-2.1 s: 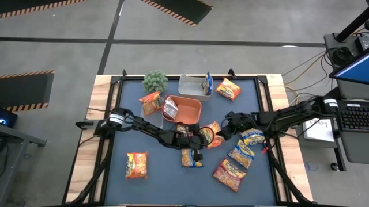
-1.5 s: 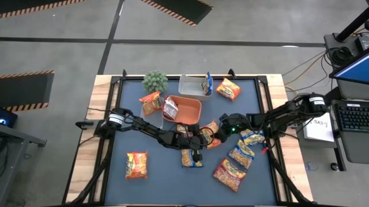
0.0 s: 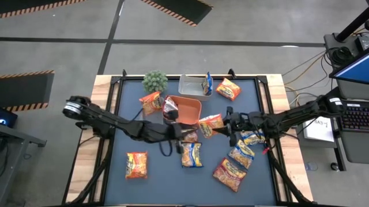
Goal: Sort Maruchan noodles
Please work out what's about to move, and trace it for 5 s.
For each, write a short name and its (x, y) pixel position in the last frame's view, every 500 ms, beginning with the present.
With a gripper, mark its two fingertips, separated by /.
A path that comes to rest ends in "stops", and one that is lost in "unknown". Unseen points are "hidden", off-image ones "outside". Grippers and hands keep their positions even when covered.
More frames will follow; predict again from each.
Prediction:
orange noodle packet: (211, 125) (204, 128) (194, 128) (191, 129) (191, 129) (191, 129) (187, 129) (170, 124) (152, 113) (152, 111) (152, 109)
robot's left gripper: (195, 129)/(195, 129) (188, 125)/(189, 130) (187, 122)/(190, 134) (190, 124)/(192, 133) (190, 127)/(191, 129) (190, 128)/(191, 128) (188, 129)/(188, 129) (171, 123)/(171, 124) (154, 113)/(154, 113) (153, 106)/(153, 107) (155, 109)/(155, 110)
robot's right gripper: (212, 128)/(212, 125) (206, 131)/(206, 128) (199, 131)/(199, 127) (194, 134)/(194, 129) (194, 134)/(194, 128) (194, 134)/(194, 127) (194, 134)/(194, 127) (201, 130)/(200, 123) stops

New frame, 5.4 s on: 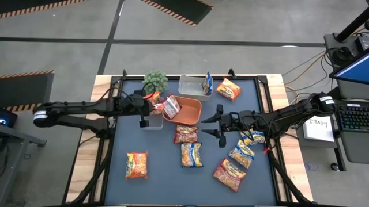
robot's left gripper: (155, 108)/(155, 109) (153, 105)/(154, 106) (149, 96)/(150, 100) (153, 102)/(154, 106) (154, 112)/(154, 114) (159, 126)/(160, 128) (170, 135)/(170, 136) (174, 140)/(174, 142) (176, 137)/(176, 139) (177, 139)/(177, 140) (178, 140)/(178, 141)
robot's right gripper: (201, 130)/(201, 123) (201, 130)/(201, 123) (201, 130)/(201, 123) (201, 130)/(201, 123) (201, 131)/(201, 124) (202, 131)/(202, 125) (204, 133)/(205, 129) (208, 135)/(210, 131) (199, 137)/(202, 132) (193, 136)/(198, 131) (190, 137)/(194, 133)

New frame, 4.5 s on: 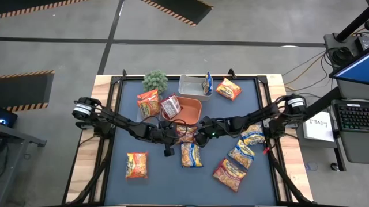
dark red noodle packet: (186, 133) (186, 133) (185, 135) (184, 137) (188, 139) (190, 140) (191, 141) (191, 141) (192, 140) (193, 140) (195, 142)
blue noodle packet: (191, 155) (191, 155) (191, 156) (191, 158) (191, 160) stops
robot's left gripper: (177, 139)/(177, 140) (178, 140)/(178, 141) (178, 140)/(178, 141) (176, 141)/(176, 142) (178, 140)/(178, 142) (178, 140)/(178, 143) (181, 133)/(183, 143) (183, 131)/(186, 142) (183, 129)/(185, 139) (183, 130)/(186, 139) (187, 133)/(189, 141)
robot's right gripper: (193, 136)/(198, 131) (190, 137)/(194, 133) (189, 138)/(190, 136) (189, 139)/(189, 139) (191, 142)/(191, 142) (195, 142)/(195, 142) stops

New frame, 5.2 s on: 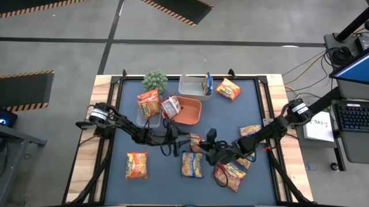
dark red noodle packet: (196, 143) (197, 142) (198, 141) (199, 140) (200, 138) stops
robot's right gripper: (197, 144)/(197, 143) (198, 141)/(198, 139) (203, 138)/(204, 134) (204, 136)/(204, 136) (204, 134)/(204, 134) stops

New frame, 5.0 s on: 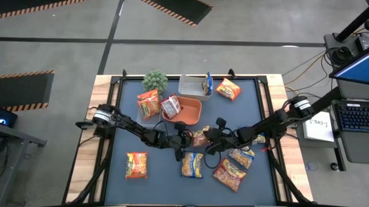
dark red noodle packet: (201, 137) (204, 138) (206, 138) (205, 137) (204, 136) (202, 131) (200, 121) (193, 108) (185, 105) (181, 106) (182, 106)
robot's left gripper: (193, 138)/(193, 138) (197, 138)/(197, 138) (200, 137)/(200, 137) (201, 137)/(201, 137) (200, 135)/(200, 137) (194, 130)/(195, 134) (186, 122)/(187, 127) (173, 103)/(175, 107) (164, 102)/(166, 105) (159, 99)/(161, 103) (159, 99)/(161, 103)
robot's right gripper: (203, 133)/(203, 132) (204, 138)/(205, 132) (206, 147)/(207, 136) (204, 143)/(206, 134) (205, 139)/(205, 137) (205, 133)/(206, 132) (203, 128)/(204, 126) (194, 108)/(195, 107) (185, 104)/(187, 104) (179, 107)/(181, 106) (184, 107)/(186, 107)

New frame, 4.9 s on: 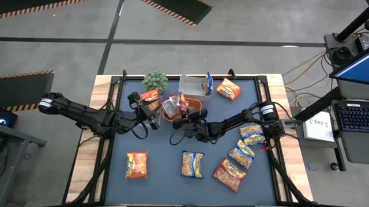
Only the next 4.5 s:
robot's left gripper: (159, 99)/(161, 103) (159, 99)/(161, 103) (159, 99)/(161, 103) (159, 100)/(162, 104) (168, 125)/(168, 127) (170, 120)/(170, 120) (170, 120)/(170, 120) (171, 120)/(171, 120) (171, 114)/(171, 114) (172, 110)/(172, 110)
robot's right gripper: (182, 107)/(184, 106) (181, 110)/(184, 109) (175, 114)/(181, 111) (177, 114)/(184, 110) (187, 113)/(188, 112) (188, 112)/(189, 112) (188, 113)/(188, 113) (185, 113)/(185, 113) stops

